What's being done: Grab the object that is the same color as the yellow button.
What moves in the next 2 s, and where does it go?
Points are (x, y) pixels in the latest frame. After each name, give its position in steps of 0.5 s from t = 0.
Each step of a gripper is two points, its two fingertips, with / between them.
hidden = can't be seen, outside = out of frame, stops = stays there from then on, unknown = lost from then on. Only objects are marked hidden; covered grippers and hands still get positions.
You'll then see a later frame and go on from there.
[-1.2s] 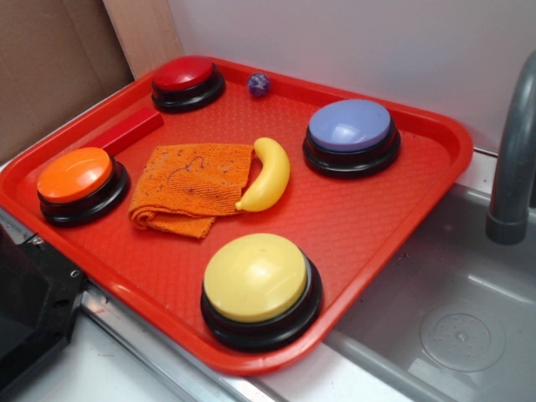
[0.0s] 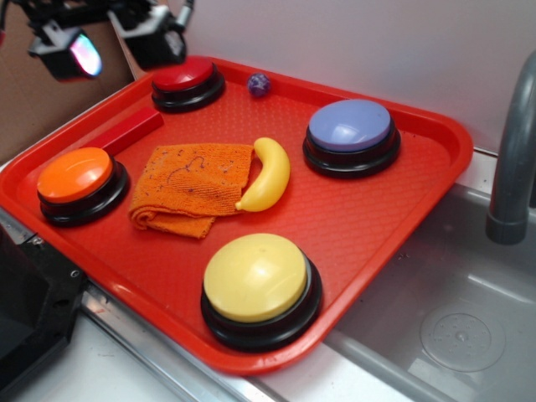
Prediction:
yellow toy banana: (270, 176) (270, 176) (272, 177) (247, 137) (202, 69)
robot's right gripper: (101, 86)/(167, 75) (210, 159)/(275, 150) (255, 205)/(318, 205) (262, 206)/(303, 208) (204, 94)/(238, 92)

